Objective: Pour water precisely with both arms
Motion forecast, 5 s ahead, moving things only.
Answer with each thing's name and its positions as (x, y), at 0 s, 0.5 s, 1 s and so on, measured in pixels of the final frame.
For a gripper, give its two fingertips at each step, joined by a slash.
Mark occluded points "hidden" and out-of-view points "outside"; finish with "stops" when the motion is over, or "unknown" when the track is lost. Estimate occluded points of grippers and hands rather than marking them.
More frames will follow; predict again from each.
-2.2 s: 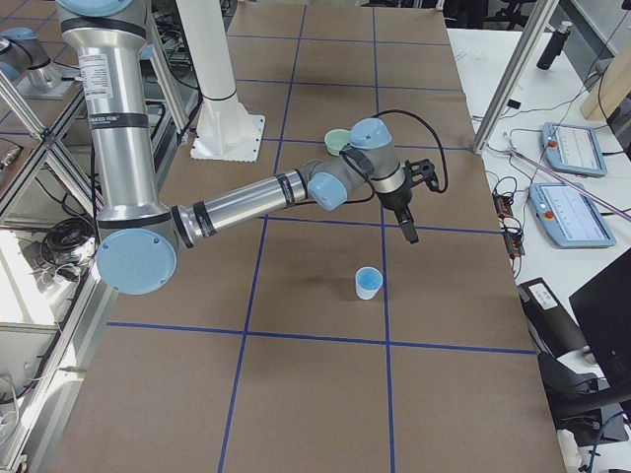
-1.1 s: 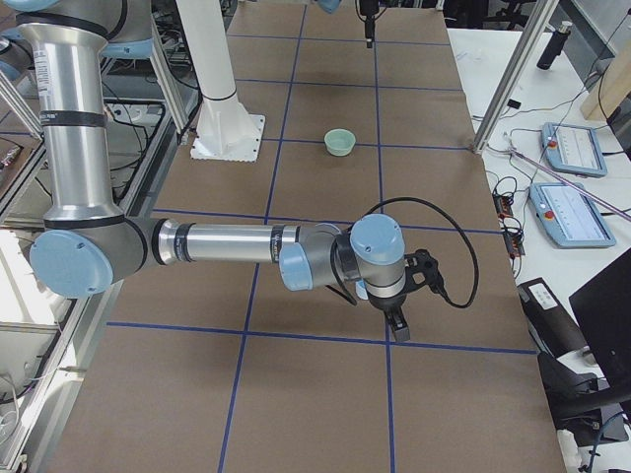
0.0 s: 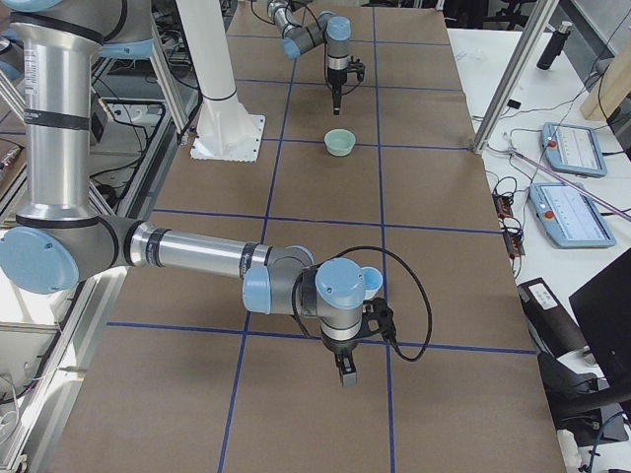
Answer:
pale green bowl: (339, 142) (339, 142) (340, 141) (341, 140) (342, 137) (343, 132) (345, 121) (350, 93) (355, 65) (354, 47) (354, 43)
robot's left gripper: (337, 101)/(337, 113) (339, 113)/(341, 125) (340, 121)/(341, 132) (341, 128)/(341, 133) (340, 131)/(340, 131) (340, 128)/(340, 128) (348, 113)/(348, 113) (357, 79)/(357, 80) (360, 51)/(360, 51) (355, 37)/(355, 37) (351, 33)/(351, 34)
robot's right gripper: (336, 341)/(346, 377) (336, 340)/(346, 376) (336, 340)/(346, 376) (337, 339)/(346, 376) (337, 339)/(347, 376) (337, 339)/(347, 376) (337, 336)/(346, 373) (335, 333)/(345, 369) (336, 332)/(346, 368) (338, 331)/(348, 367) (340, 329)/(350, 365)

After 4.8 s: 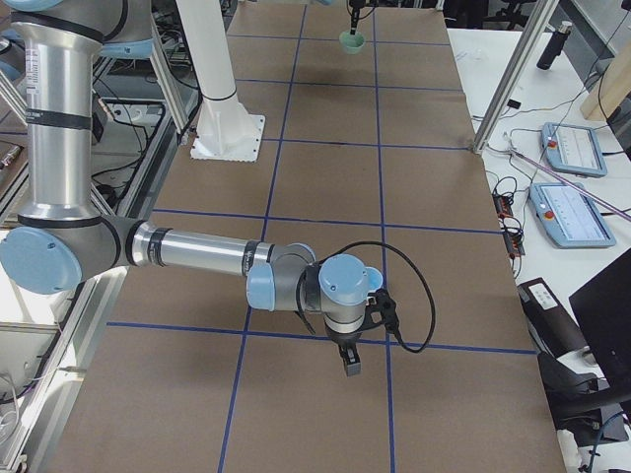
pale green bowl: (352, 41) (356, 44) (359, 49) (364, 57) (366, 62) stops
robot's left gripper: (352, 34)/(352, 34) (353, 34)/(353, 35) (362, 40)/(362, 40) (365, 47)/(365, 47) (364, 51)/(365, 53) (365, 45)/(366, 50) (370, 16)/(370, 23) outside outside outside outside
robot's right gripper: (339, 330)/(349, 366) (340, 329)/(351, 365) (341, 328)/(352, 364) (341, 328)/(352, 364) (341, 328)/(352, 364) (341, 328)/(352, 364) (341, 328)/(351, 364) (341, 327)/(351, 363) (345, 320)/(357, 355) (350, 314)/(362, 348) (351, 313)/(363, 348)

